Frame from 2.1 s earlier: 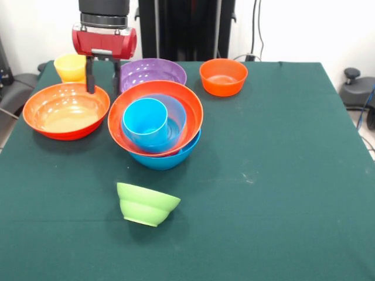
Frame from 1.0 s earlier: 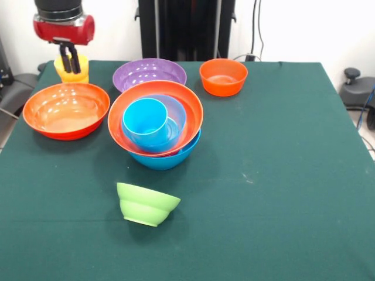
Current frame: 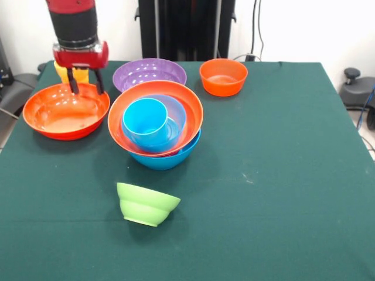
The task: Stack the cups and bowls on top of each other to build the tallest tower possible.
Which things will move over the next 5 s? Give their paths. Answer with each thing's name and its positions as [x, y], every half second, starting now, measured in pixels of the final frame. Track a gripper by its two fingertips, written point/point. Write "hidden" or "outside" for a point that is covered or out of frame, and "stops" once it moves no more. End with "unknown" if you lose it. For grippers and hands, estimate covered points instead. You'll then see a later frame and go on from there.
glossy orange shallow bowl: [66, 111] [81, 109] [93, 110] stops
purple bowl: [149, 80] [152, 80] [157, 78] stops
gripper: [99, 93]/[81, 92] [118, 111]/[99, 112] [124, 117]/[106, 118] [123, 116]/[105, 117] [116, 114]/[98, 115] [103, 109]/[85, 108] [91, 100]/[71, 99] [97, 103]/[77, 102] [97, 104]/[78, 104] [87, 100]/[69, 101] [85, 101]/[66, 101]

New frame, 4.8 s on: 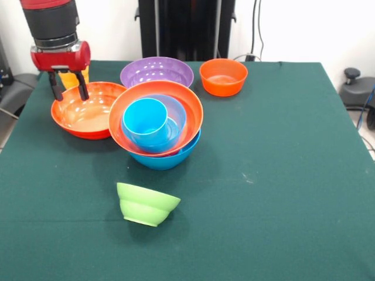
gripper: [86, 100]/[67, 100] [84, 104]/[66, 104] [86, 107]/[68, 108] [80, 108]/[62, 110] [72, 110]/[54, 111] [50, 109]/[31, 109] [37, 108]/[18, 108] [44, 108]/[24, 108] [62, 107]/[41, 108] [74, 116]/[54, 118] [83, 135]/[64, 137]

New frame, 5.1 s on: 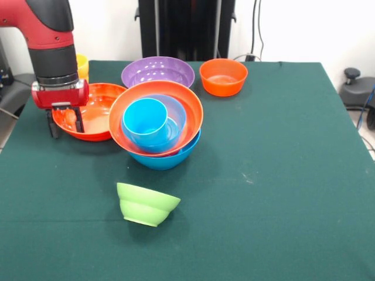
glossy orange shallow bowl: [95, 112] [96, 112] [96, 112] [94, 114] [87, 119] [92, 118] [99, 116] [98, 112] [98, 92] [105, 60] [121, 46]
red-orange wide bowl: [156, 118] [156, 118] [156, 118] [158, 121] [158, 121] [160, 121] [165, 121] stops
blue cup: [145, 122] [145, 122] [145, 122] [151, 126] stops
translucent blue bowl: [154, 124] [154, 124] [154, 124] [157, 127] [157, 127] [159, 127] [161, 127] stops
opaque blue bowl: [163, 140] [163, 140] [163, 140] [165, 143] [165, 143] [167, 143] [171, 143] stops
gripper: [82, 135]/[63, 137] [81, 136]/[64, 137] [80, 135]/[65, 136] [70, 128]/[64, 128] [68, 119]/[51, 120] [73, 116]/[52, 117] [62, 112]/[62, 112] [62, 112]/[62, 112] [55, 82]/[55, 82] [53, 41]/[53, 41] [74, 30]/[74, 30]

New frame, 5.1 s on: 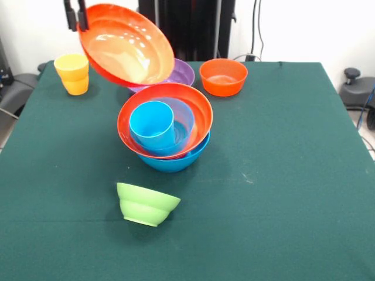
glossy orange shallow bowl: [126, 46] [168, 58] [177, 79] [217, 159] [231, 192] [232, 196] stops
small green bowl: [147, 204] [147, 204] [147, 204] [147, 204] [130, 214] [128, 219] stops
blue cup: [152, 125] [152, 125] [152, 125] [160, 127] [171, 126] stops
gripper: [81, 31]/[81, 31] [120, 45]/[120, 45] [131, 56]/[128, 56] [137, 62]/[110, 64] [139, 69]/[112, 71] [131, 114]/[105, 114] [122, 141]/[96, 140] [111, 146]/[85, 144] [95, 124]/[68, 122] [68, 104]/[40, 100] [80, 122]/[52, 119]

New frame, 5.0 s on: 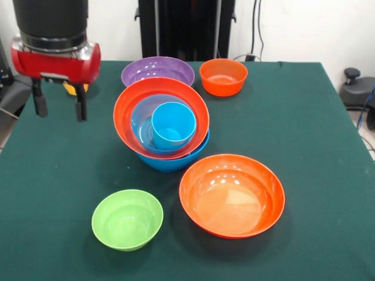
gripper: [79, 122]/[52, 119] [89, 136]/[62, 133] [81, 127]/[54, 123] [85, 133]/[58, 129] [97, 165]/[70, 161] [112, 184]/[85, 180] [121, 182]/[94, 179] [113, 179]/[86, 174] [97, 149]/[69, 143] [74, 143]/[42, 135] [72, 188]/[38, 180]

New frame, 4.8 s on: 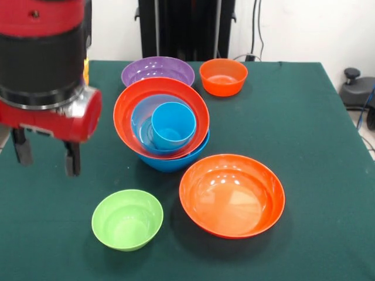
gripper: [68, 170]/[34, 161] [81, 208]/[49, 200] [104, 217]/[74, 210] [116, 227]/[85, 221] [114, 237]/[81, 231] [108, 249]/[76, 242] [81, 257]/[53, 250] [57, 229]/[33, 222] [81, 207]/[56, 202] [80, 198]/[53, 193] [84, 198]/[57, 192]

